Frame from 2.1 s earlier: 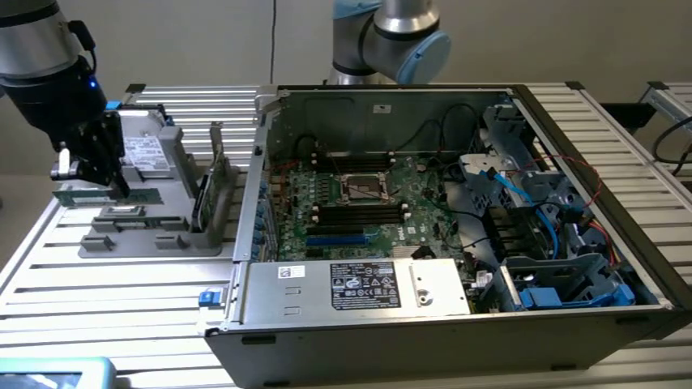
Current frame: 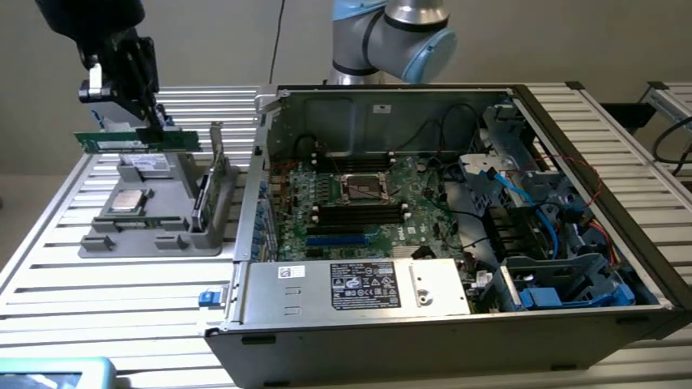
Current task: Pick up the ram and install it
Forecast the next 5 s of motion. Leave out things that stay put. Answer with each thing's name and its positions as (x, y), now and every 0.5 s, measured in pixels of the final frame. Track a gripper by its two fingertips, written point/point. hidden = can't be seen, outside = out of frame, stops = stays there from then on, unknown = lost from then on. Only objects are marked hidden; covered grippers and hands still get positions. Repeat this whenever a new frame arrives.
green RAM stick: (138, 142) (153, 129) (170, 120) (191, 120) (213, 120) (234, 119) (254, 120) (275, 120) (296, 120) (315, 117) (332, 114)
gripper: (155, 140)/(155, 141) (169, 125)/(168, 127) (187, 118)/(187, 120) (209, 118)/(208, 119) (230, 117)/(229, 119) (251, 117)/(251, 118) (272, 117)/(272, 119) (293, 118)/(293, 120) (313, 117)/(314, 119) (332, 115)/(333, 116) (348, 111)/(349, 112)

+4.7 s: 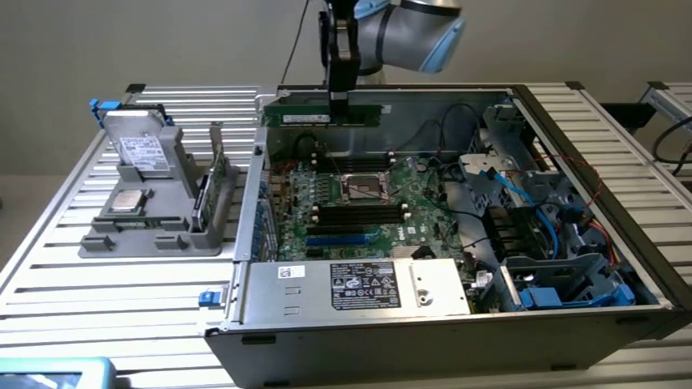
green RAM stick: (322, 116) (338, 113) (352, 111) (363, 111) (363, 109) (362, 110) (362, 115) (362, 120) (362, 125) (361, 130) (361, 135)
gripper: (339, 113)/(339, 115) (354, 110)/(354, 111) (369, 108)/(370, 110) (377, 109)/(378, 110) (377, 106)/(378, 107) (376, 106)/(377, 107) (376, 111)/(376, 113) (375, 117)/(375, 118) (374, 122)/(375, 123) (374, 128)/(374, 129) (373, 133)/(373, 134)

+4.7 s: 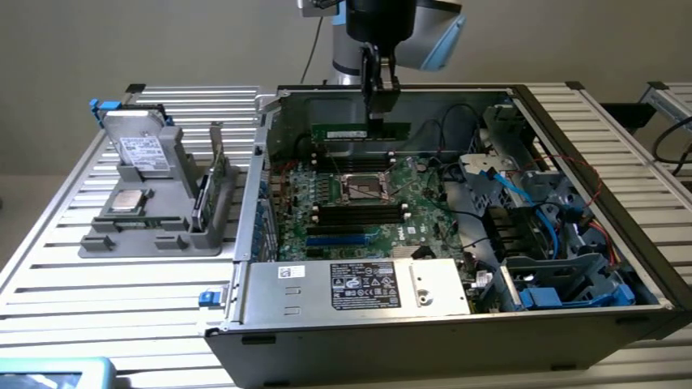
green RAM stick: (361, 132) (361, 137) (360, 143) (359, 148) (359, 154) (359, 160) (359, 165) (361, 169) (362, 174) (362, 179) (362, 184)
gripper: (373, 130)/(374, 131) (373, 135)/(373, 136) (372, 140)/(372, 142) (371, 145)/(372, 146) (371, 152)/(372, 154) (371, 158)/(371, 159) (372, 161)/(372, 163) (373, 166)/(373, 167) (374, 170)/(374, 172) (373, 176)/(374, 177) (373, 181)/(374, 182)

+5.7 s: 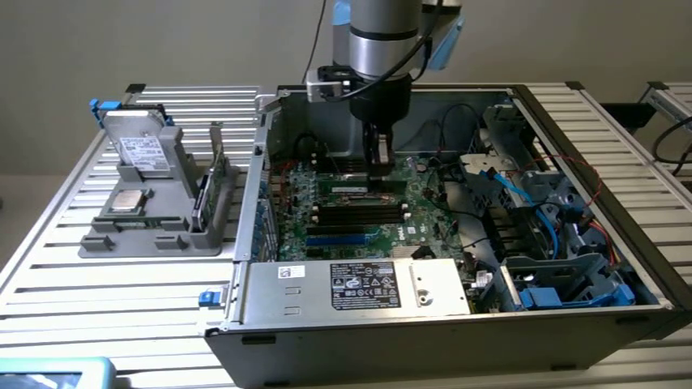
green RAM stick: (362, 188) (363, 190) (363, 192) (363, 193) (363, 195) (363, 197) stops

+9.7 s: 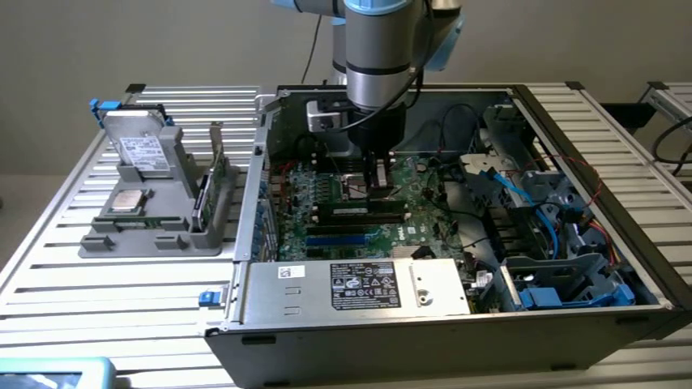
gripper: (373, 207)/(373, 208) (373, 207)/(373, 209) (372, 208)/(373, 209) (372, 208)/(372, 210) (372, 208)/(372, 209) (372, 208)/(372, 210) (372, 209)/(372, 211) (372, 209)/(373, 211) (373, 205)/(374, 210) (379, 197)/(380, 202) (385, 194)/(387, 199)

